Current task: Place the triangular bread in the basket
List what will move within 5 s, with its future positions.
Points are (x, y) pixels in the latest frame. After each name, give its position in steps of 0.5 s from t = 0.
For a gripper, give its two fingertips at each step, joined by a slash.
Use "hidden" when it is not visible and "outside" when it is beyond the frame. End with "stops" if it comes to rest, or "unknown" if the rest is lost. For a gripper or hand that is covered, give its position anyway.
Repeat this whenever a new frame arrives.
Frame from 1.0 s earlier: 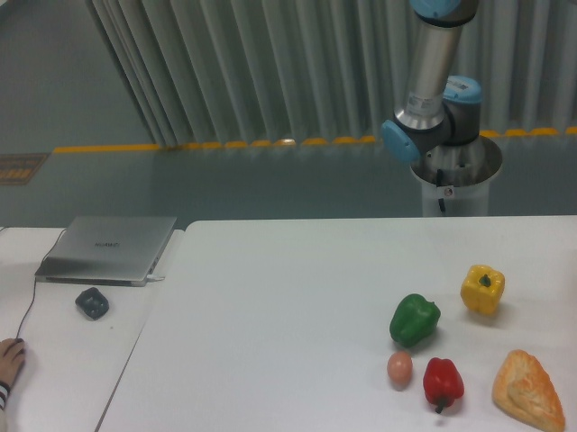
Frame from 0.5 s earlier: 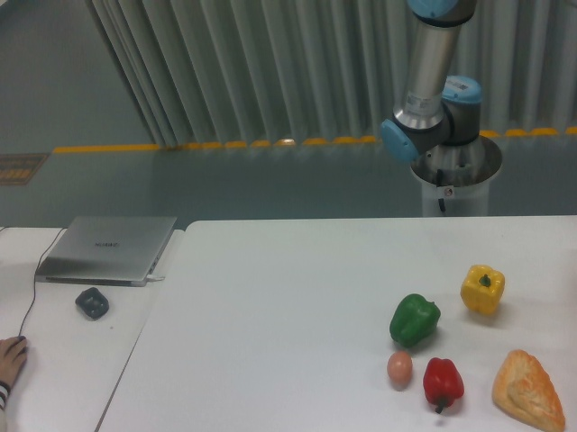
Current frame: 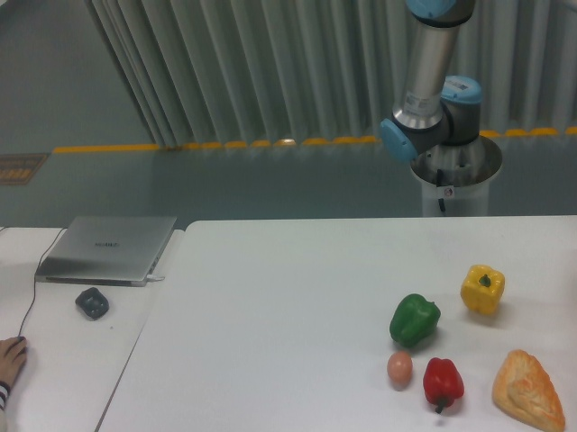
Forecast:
triangular golden bread: (527, 392) (527, 392) (527, 392) (527, 392) (527, 392) (527, 392) (527, 392) (527, 393) (527, 393) (527, 393) (535, 380)
gripper: outside outside outside outside/(567, 287) outside/(534, 324) (575, 364)/(517, 350) (562, 372)/(505, 357) (561, 377)/(504, 361) (558, 381)/(506, 366) (545, 379)/(518, 371) (542, 369)/(539, 369)

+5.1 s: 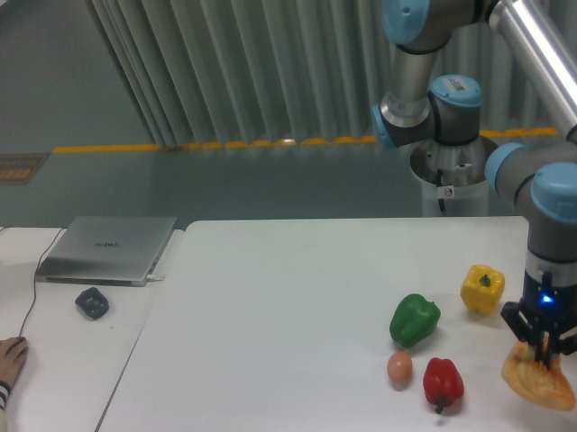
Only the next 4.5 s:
triangular golden bread: (537, 376) (562, 325) (575, 297) hidden hidden hidden hidden hidden hidden hidden
gripper: (545, 362)/(541, 361) outside/(575, 311) outside outside outside outside outside outside outside outside

